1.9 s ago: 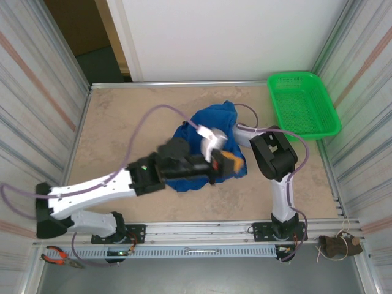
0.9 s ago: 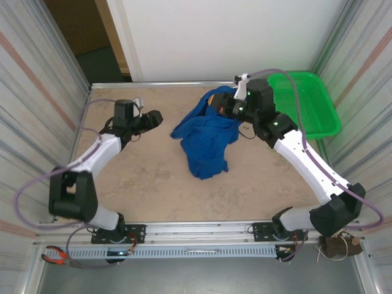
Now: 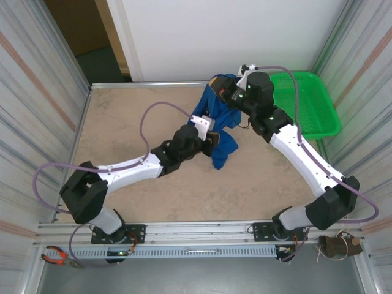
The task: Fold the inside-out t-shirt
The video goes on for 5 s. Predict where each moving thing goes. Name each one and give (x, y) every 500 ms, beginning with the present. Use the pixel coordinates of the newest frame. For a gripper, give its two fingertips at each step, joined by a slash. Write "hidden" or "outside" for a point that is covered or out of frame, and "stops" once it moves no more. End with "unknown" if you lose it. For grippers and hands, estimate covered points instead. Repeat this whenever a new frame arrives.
blue t-shirt: (217, 119) (215, 116) (213, 112) (211, 108) (221, 122) (218, 126) (204, 125) (175, 120) (182, 124) (202, 116) (214, 115)
robot's left gripper: (217, 135)/(218, 136) (182, 142)/(198, 149) (197, 106)/(213, 114) (198, 152)/(211, 159) (179, 124)/(195, 131) (183, 120)/(198, 125) (190, 98)/(190, 99) (182, 66)/(182, 66) (191, 73)/(191, 73) (175, 71)/(176, 71) (168, 42)/(169, 43)
robot's right gripper: (212, 81)/(212, 81) (224, 67)/(224, 67) (207, 80)/(207, 81) (211, 60)/(211, 60) (216, 74)/(216, 74) (209, 78)/(209, 78) (230, 82)/(231, 86) (225, 104)/(239, 109) (195, 101)/(207, 101) (227, 90)/(227, 90) (246, 62)/(246, 62)

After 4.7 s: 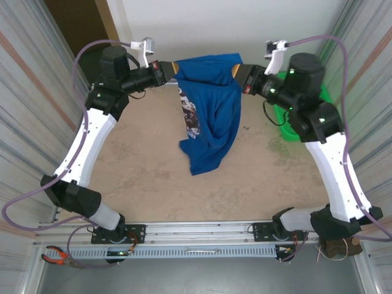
blue t-shirt: (211, 109) (217, 119) (223, 126) (228, 130) (228, 125) (210, 121) (194, 128) (194, 134) (201, 134) (203, 136) (205, 139)
robot's left gripper: (176, 67)/(176, 67) (179, 55)/(179, 55) (173, 93)/(183, 90) (193, 124)/(206, 124) (197, 120)/(210, 120) (195, 96)/(196, 96) (192, 97)/(192, 97) (199, 103)/(199, 103) (197, 107)/(197, 107) (175, 118)/(184, 118) (193, 113)/(204, 115)
robot's right gripper: (237, 68)/(237, 68) (232, 88)/(232, 88) (230, 75)/(231, 75) (226, 79)/(227, 79) (226, 75)/(227, 75) (246, 76)/(246, 76) (223, 110)/(239, 116) (193, 114)/(210, 109) (216, 113)/(216, 112) (216, 114)/(217, 114) (212, 119)/(213, 119)

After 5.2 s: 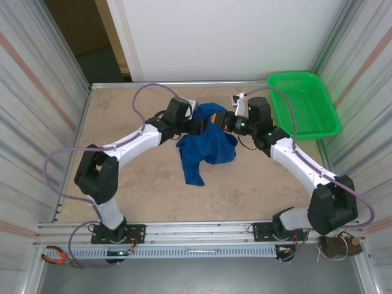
blue t-shirt: (205, 140) (208, 142) (203, 142) (203, 144) (202, 146) (201, 147) (202, 148) (202, 148) (202, 148) (203, 148) (206, 147)
robot's left gripper: (193, 123)/(204, 125) (198, 120)/(199, 120) (200, 118)/(200, 118) (200, 119)/(200, 119) (184, 111)/(185, 111) (187, 119)/(191, 121) (193, 127)/(201, 129) (207, 121)/(207, 121) (202, 116)/(202, 116) (203, 118)/(203, 118) (199, 116)/(199, 116)
robot's right gripper: (212, 118)/(212, 118) (224, 122)/(224, 122) (221, 127)/(233, 131) (208, 117)/(220, 118) (218, 116)/(219, 116) (215, 115)/(215, 115) (213, 116)/(213, 116) (217, 119)/(217, 119) (230, 118)/(236, 123) (214, 121)/(227, 122) (219, 113)/(219, 113)

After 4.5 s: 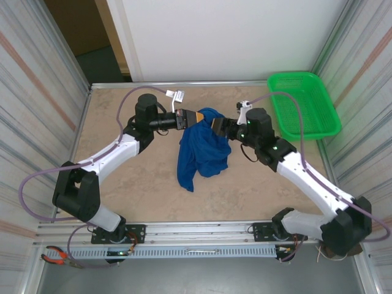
blue t-shirt: (203, 148) (206, 147) (209, 146) (210, 145) (210, 144) (205, 146) (201, 148) (200, 150) stops
robot's left gripper: (203, 118)/(203, 118) (200, 116)/(200, 116) (187, 108)/(191, 106) (205, 128)/(213, 134) (210, 130)/(217, 135) (203, 123)/(203, 123) (197, 121)/(197, 121) (201, 124)/(201, 124) (202, 125)/(205, 129) (187, 116)/(195, 121) (202, 123)/(210, 129)
robot's right gripper: (215, 121)/(227, 122) (219, 113)/(219, 113) (224, 111)/(225, 111) (223, 112)/(223, 112) (221, 113)/(221, 113) (227, 113)/(227, 113) (229, 113)/(240, 120) (218, 114)/(231, 121) (210, 118)/(210, 118) (218, 114)/(218, 114) (214, 117)/(214, 117)

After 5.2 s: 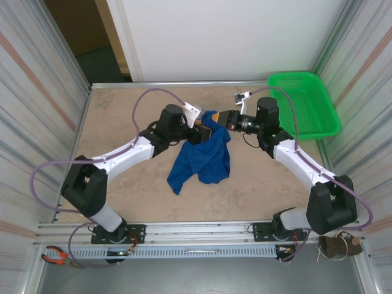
blue t-shirt: (202, 153) (202, 151) (203, 149) (200, 149) (199, 149) (198, 149) (207, 144) (214, 138) (207, 138) (200, 136) (193, 134)
robot's left gripper: (202, 125)/(210, 131) (204, 127)/(204, 128) (202, 123)/(202, 123) (202, 122)/(202, 122) (202, 122)/(202, 122) (202, 121)/(202, 122) (198, 121)/(201, 124) (191, 114)/(201, 122) (203, 111)/(208, 114) (197, 100)/(197, 100) (194, 102)/(194, 102)
robot's right gripper: (213, 116)/(213, 116) (215, 117)/(215, 117) (222, 115)/(229, 119) (213, 118)/(224, 118) (205, 120)/(212, 119) (205, 117)/(205, 117) (218, 106)/(218, 106) (218, 99)/(218, 99) (211, 104)/(211, 104) (217, 112)/(227, 116) (216, 120)/(227, 123)

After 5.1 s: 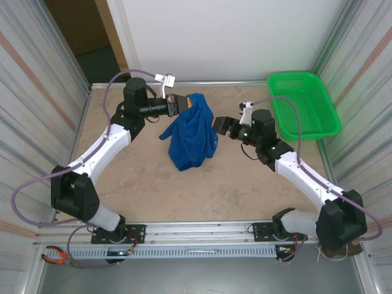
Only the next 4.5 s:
blue t-shirt: (191, 134) (190, 138) (191, 138) (190, 139) (192, 142) (194, 143) (198, 143) stops
robot's left gripper: (194, 102)/(194, 102) (193, 106)/(193, 106) (192, 105)/(192, 105) (194, 106)/(194, 106) (178, 113)/(187, 112) (186, 115)/(195, 119) (214, 151)/(221, 157) (193, 117)/(200, 121) (207, 123)/(213, 128) (213, 122)/(214, 122)
robot's right gripper: (213, 121)/(224, 123) (218, 126)/(218, 126) (213, 118)/(223, 119) (199, 114)/(201, 114) (208, 109)/(208, 109) (207, 110)/(207, 110) (216, 109)/(216, 109) (220, 111)/(220, 111) stops

